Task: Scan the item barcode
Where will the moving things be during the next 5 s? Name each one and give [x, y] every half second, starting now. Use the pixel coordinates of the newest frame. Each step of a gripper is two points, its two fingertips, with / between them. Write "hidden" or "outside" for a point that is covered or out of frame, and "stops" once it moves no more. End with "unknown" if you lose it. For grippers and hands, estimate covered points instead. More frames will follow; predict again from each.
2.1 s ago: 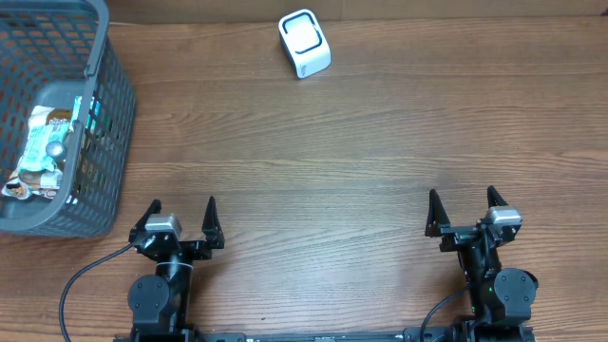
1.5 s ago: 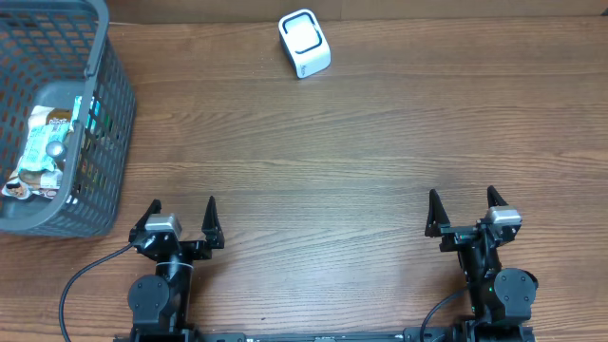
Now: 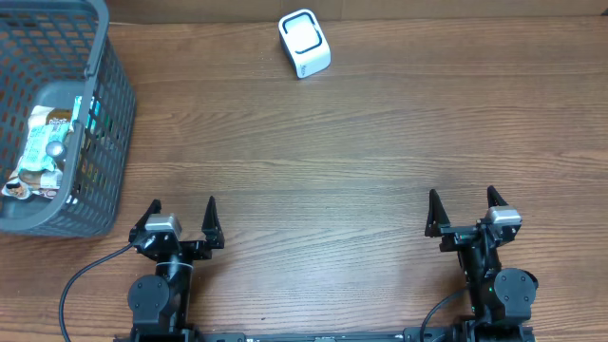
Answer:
robot's left gripper: [160, 201]/[209, 199] [160, 201]/[209, 199] [160, 201]/[210, 199] [160, 201]/[209, 199] [160, 201]/[209, 199] [160, 201]/[209, 199] [150, 189]/[204, 190] [84, 194]/[159, 192] [91, 150]/[164, 141] [34, 112]/[104, 90] outside/[45, 93]
robot's right gripper: [435, 192]/[484, 189] [435, 192]/[484, 189] [435, 192]/[484, 189] [435, 192]/[484, 189] [435, 192]/[484, 189] [434, 192]/[483, 188] [430, 192]/[480, 181] [450, 160]/[505, 149] [457, 33]/[512, 35] [433, 73]/[481, 82] [453, 98]/[504, 112]

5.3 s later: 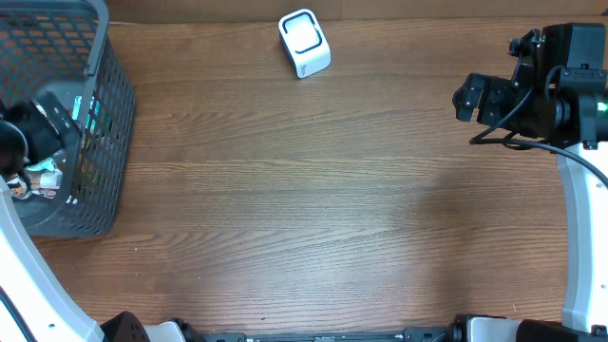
yellow bottle with silver cap: [63, 155] hidden hidden hidden hidden [63, 155] [63, 155] hidden hidden hidden [41, 74]
robot's left gripper: [13, 161]/[71, 125] [34, 178]/[85, 136] [30, 174]/[81, 132] [26, 172]/[77, 130] [16, 174]/[69, 132] outside/[50, 110] [18, 151]/[68, 123] [54, 163]/[82, 147] [56, 166]/[84, 151] [62, 157]/[76, 149] outside/[1, 40]

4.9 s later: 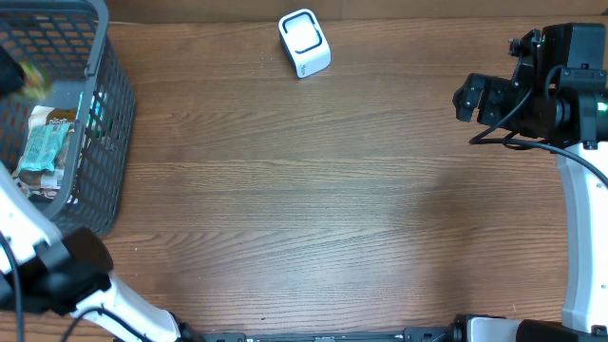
yellow bottle with silver cap: [27, 81] [99, 48] [191, 90] [248, 113] [273, 124] [279, 125] [282, 124] [313, 150] [323, 174] [324, 180] [325, 181]
robot's left gripper: outside/[12, 63] [78, 60]/[97, 54] [184, 91]/[200, 89] [241, 105]/[256, 103] [265, 121]/[279, 119] [266, 122]/[280, 120] [269, 118]/[283, 116] [305, 139]/[319, 139] [317, 165]/[330, 166] [302, 171]/[349, 173] [211, 63]/[269, 53]

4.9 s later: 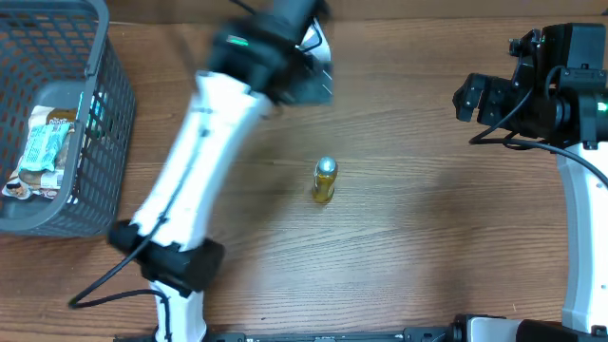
grey plastic basket: [55, 118] [55, 118] [55, 118] [55, 116] [53, 111] [52, 106] stops
small teal tissue pack: [90, 110] [90, 110] [90, 110] [90, 110] hidden hidden hidden hidden hidden [99, 97] [233, 190]
robot's left gripper: [255, 86]/[310, 81] [22, 52]/[84, 23] outside/[40, 58] [51, 100]/[95, 88] [73, 121]/[109, 110] [77, 114]/[110, 105] [83, 123]/[111, 116] [72, 113]/[99, 104] [20, 52]/[49, 36] [67, 20]/[105, 6] [226, 102]/[257, 100]

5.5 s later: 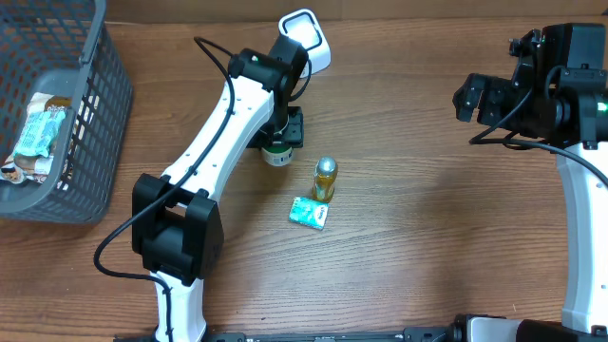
jar with green lid: [276, 147] [276, 153] [276, 159] stops
robot's left gripper: [263, 145]/[291, 144] [263, 161]/[289, 160] [254, 165]/[297, 162] [251, 152]/[296, 150] [211, 90]/[267, 90] [94, 37]/[169, 28] outside/[13, 38] outside/[5, 90] [13, 131]/[65, 128] [25, 127]/[75, 126] [21, 140]/[69, 133]

